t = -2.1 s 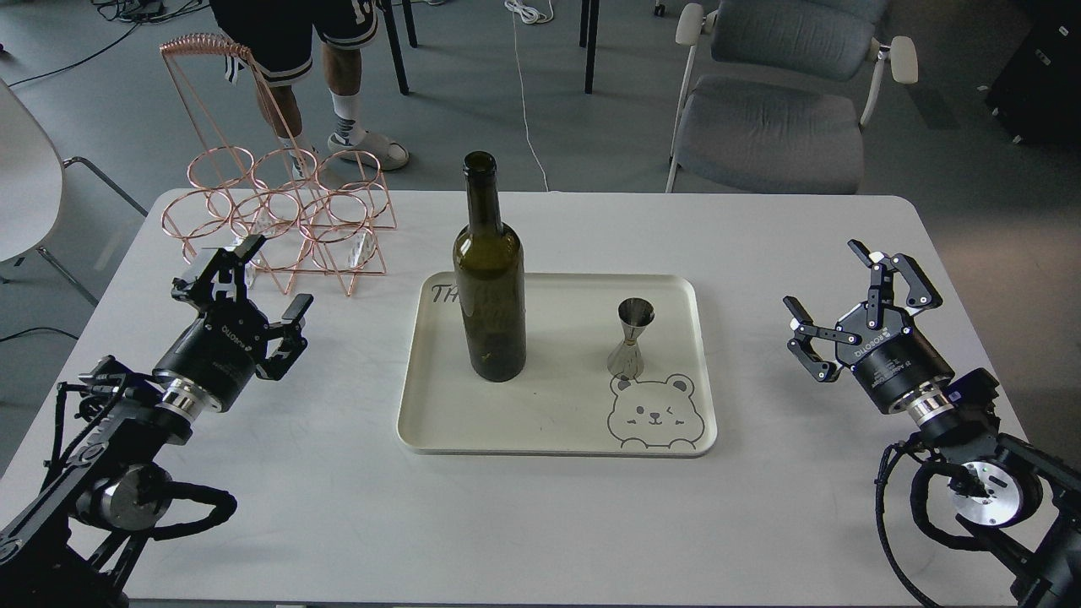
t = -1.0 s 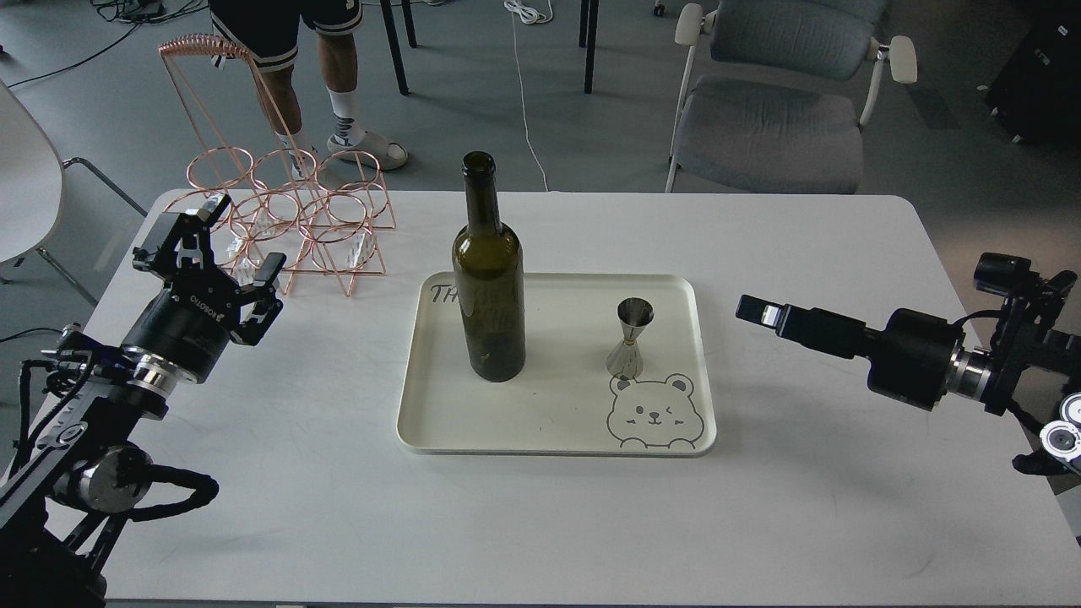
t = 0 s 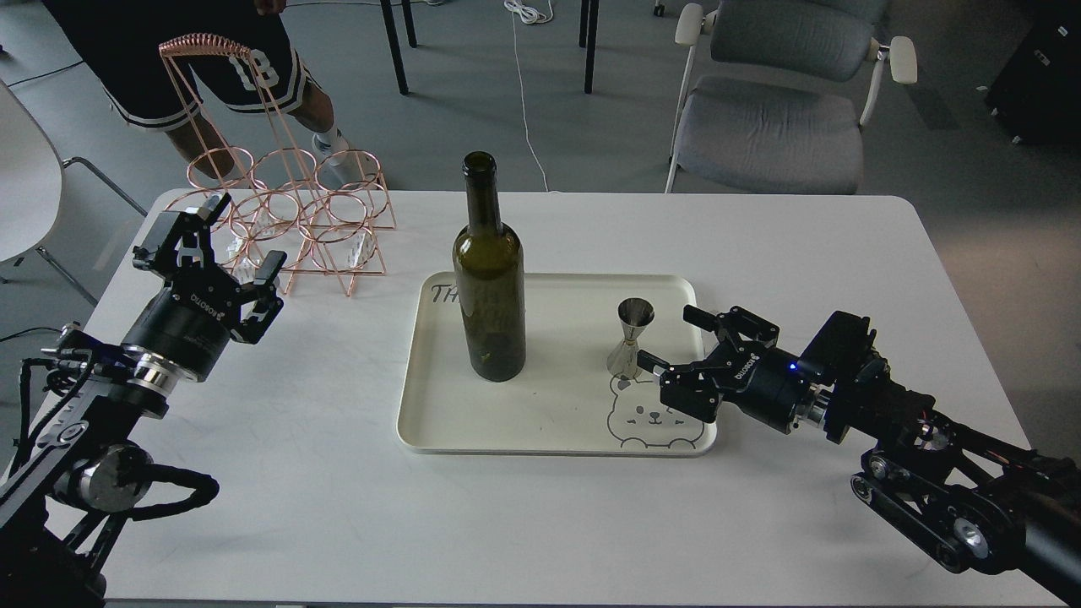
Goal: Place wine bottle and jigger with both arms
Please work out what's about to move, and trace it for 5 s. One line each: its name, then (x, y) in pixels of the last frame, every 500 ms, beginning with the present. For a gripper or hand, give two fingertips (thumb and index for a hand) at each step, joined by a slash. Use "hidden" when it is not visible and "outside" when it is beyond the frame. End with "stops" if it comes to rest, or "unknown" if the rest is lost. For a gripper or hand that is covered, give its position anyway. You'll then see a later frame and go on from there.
steel jigger: (630, 338) (630, 338) (630, 337) (632, 334) (707, 318) (788, 300) (858, 301) (870, 328) (879, 340) stops
bystander's hand: (260, 12)/(275, 12) (167, 35)/(182, 37) outside outside outside outside (168, 126)/(154, 144) (122, 111)/(103, 125) outside outside outside
robot's left gripper: (222, 194)/(277, 247) (221, 184)/(278, 238) (221, 181)/(278, 235) (220, 181)/(278, 235) (220, 177)/(278, 231) (220, 174)/(278, 228) (222, 169)/(281, 223) stops
robot's right gripper: (641, 360)/(683, 319) (616, 349)/(654, 317) (613, 341)/(638, 319) (619, 329)/(634, 318) (627, 310)/(641, 296) (766, 273)/(784, 260) (846, 296)/(866, 288) (858, 321)/(878, 314) (866, 332)/(892, 324) (856, 342)/(911, 325) (894, 380)/(951, 359)

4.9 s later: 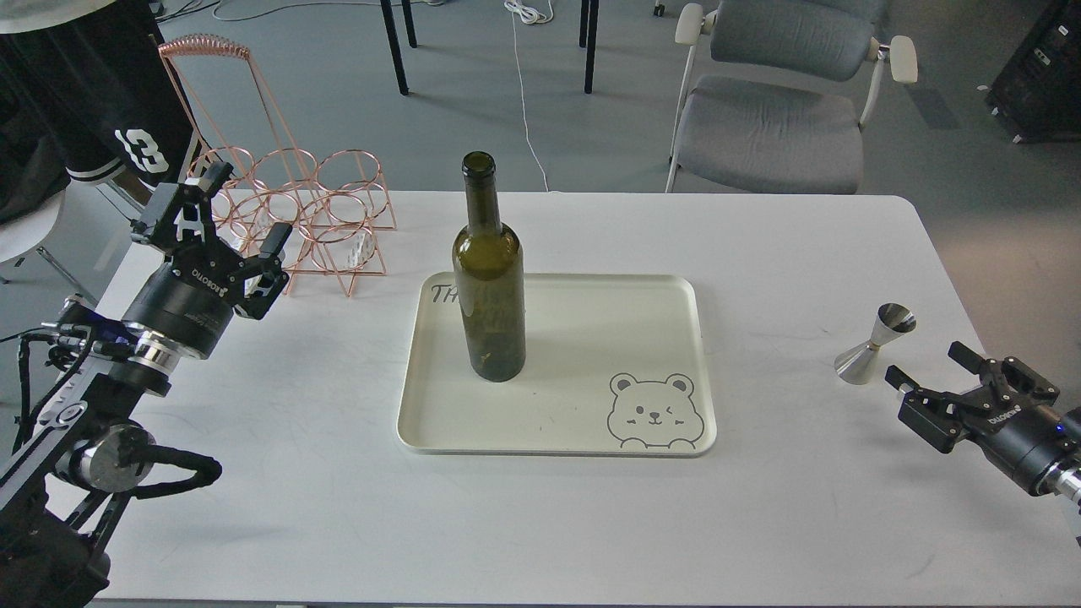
robot's left gripper: (223, 164)/(282, 219) (223, 164)/(282, 219) (217, 154)/(276, 210) (167, 114)/(239, 172) (213, 85)/(266, 144) (397, 133)/(353, 111) (448, 194)/(400, 141) (472, 217)/(426, 164) (497, 226)/(452, 172) (529, 216)/(487, 167) (539, 210)/(518, 187)
robot's right gripper: (890, 376)/(948, 355) (902, 376)/(952, 362) (918, 83)/(887, 150) (873, 87)/(810, 162) (854, 109)/(796, 181) stops

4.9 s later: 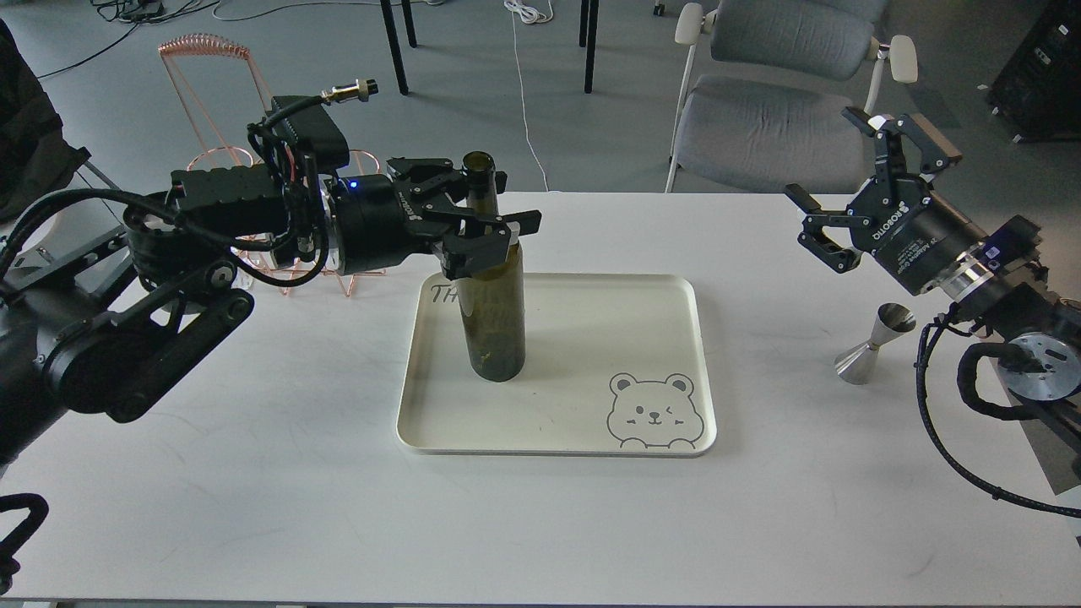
dark green wine bottle: (490, 284) (500, 289) (373, 155) (270, 117) (285, 100) (294, 100) (302, 110) (296, 116) (297, 121) (306, 140) (319, 166)
robot's left gripper: (540, 212)/(515, 185) (536, 196)/(525, 183) outside outside outside outside outside outside outside (295, 4)/(288, 2) (324, 55)/(314, 51)

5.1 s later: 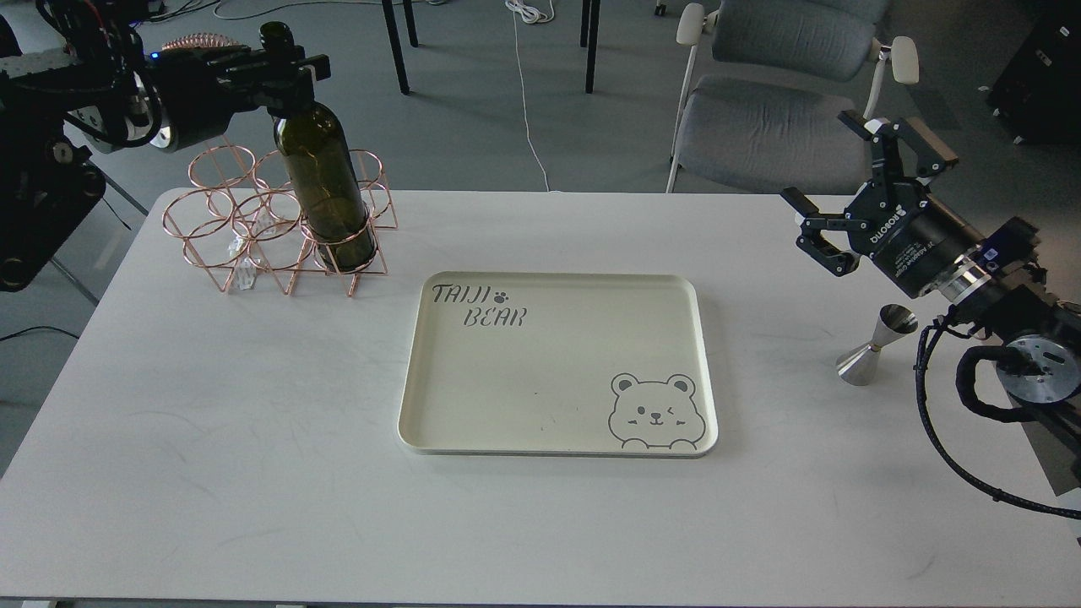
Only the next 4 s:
dark green wine bottle: (321, 171) (328, 186) (329, 189) (329, 190) (328, 193) stops
robot's left gripper: (328, 64)/(317, 60) (341, 88)/(322, 83) (353, 96)/(297, 80) (341, 84)/(322, 79) (346, 95)/(303, 82) (351, 98)/(292, 80) outside outside (349, 127)/(385, 189)
robot's right gripper: (844, 114)/(788, 186) (843, 117)/(788, 188) (843, 117)/(788, 188) (844, 116)/(788, 187) (842, 117)/(786, 188) (841, 117)/(786, 188) (840, 118)/(785, 188) (815, 110)/(755, 178) (820, 118)/(757, 181)

